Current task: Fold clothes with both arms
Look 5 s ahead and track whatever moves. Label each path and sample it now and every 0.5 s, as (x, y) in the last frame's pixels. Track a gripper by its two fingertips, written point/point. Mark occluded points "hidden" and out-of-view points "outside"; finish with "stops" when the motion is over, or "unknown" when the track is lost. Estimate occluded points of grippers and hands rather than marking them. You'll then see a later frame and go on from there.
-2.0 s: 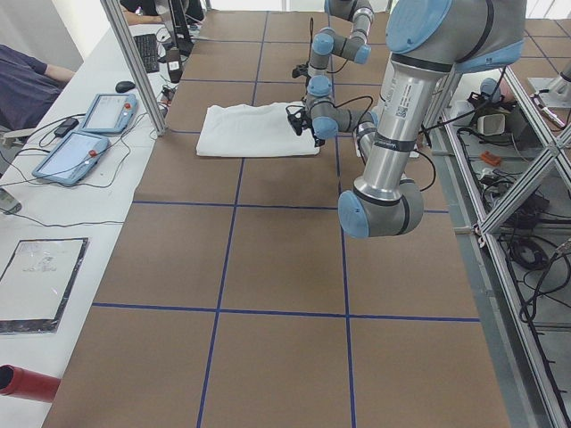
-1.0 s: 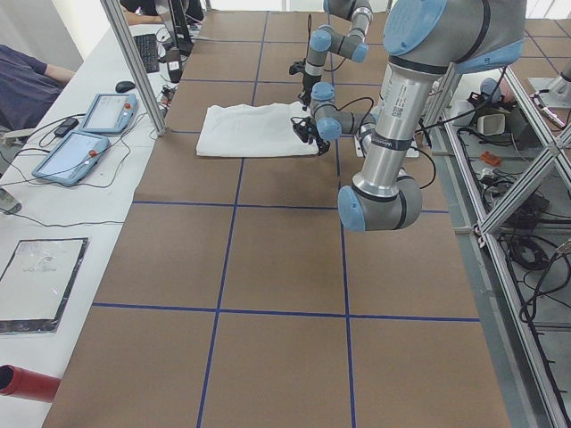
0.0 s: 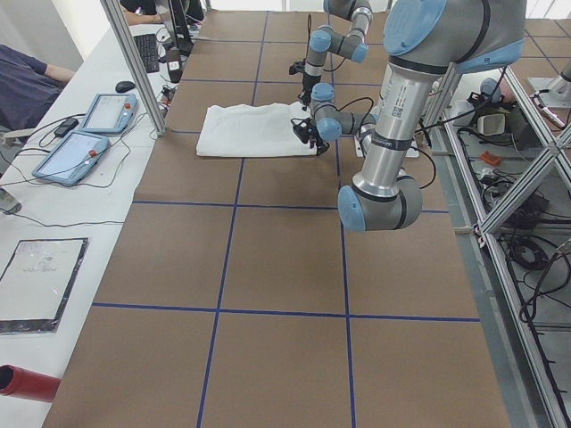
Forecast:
white cloth: (257, 131) (256, 131) (258, 130) (275, 130) (290, 130) (295, 131) (292, 131) (287, 132) (284, 132) stops
robot's left gripper: (318, 156)/(312, 147) (315, 152)/(312, 149) (311, 141)/(311, 141) (322, 132)/(322, 132) (345, 124)/(344, 123) (348, 117)/(348, 117) (322, 119)/(322, 119) (297, 124)/(297, 124) (284, 128)/(284, 128) (275, 131)/(274, 131) (265, 136)/(265, 136)
robot's right gripper: (304, 110)/(305, 110) (305, 110)/(305, 110) (305, 110)/(306, 110) (322, 106)/(323, 105) (344, 92)/(344, 92) (337, 87)/(338, 87) (314, 88)/(315, 87) (299, 89)/(299, 89) (286, 94)/(287, 94) (275, 103)/(275, 102) (273, 106)/(274, 105)

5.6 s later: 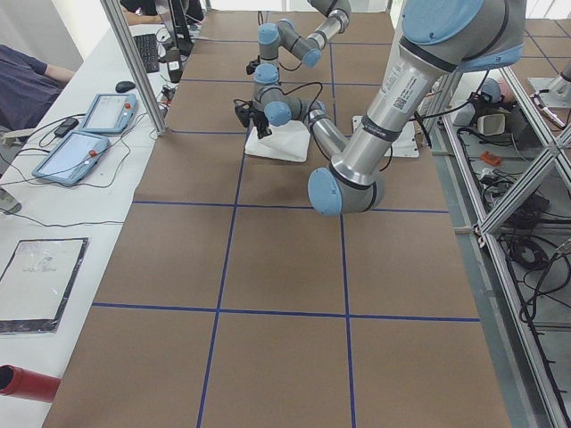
robot's left gripper: (260, 138)/(260, 138) (252, 140)/(248, 133) (243, 151)/(237, 133) (223, 176)/(225, 155) (209, 217)/(221, 196) (216, 250)/(230, 226) (221, 273)/(233, 247) (231, 302)/(243, 273) (233, 315)/(245, 284) (240, 322)/(249, 290) (240, 322)/(250, 291)
robot's right gripper: (272, 107)/(273, 106) (265, 107)/(273, 100) (255, 95)/(264, 88) (244, 64)/(247, 55) (253, 34)/(253, 26) (268, 20)/(267, 13) (276, 18)/(276, 11) (278, 17)/(279, 10) (278, 16)/(281, 11) (279, 16)/(282, 10) (283, 10)/(286, 4)

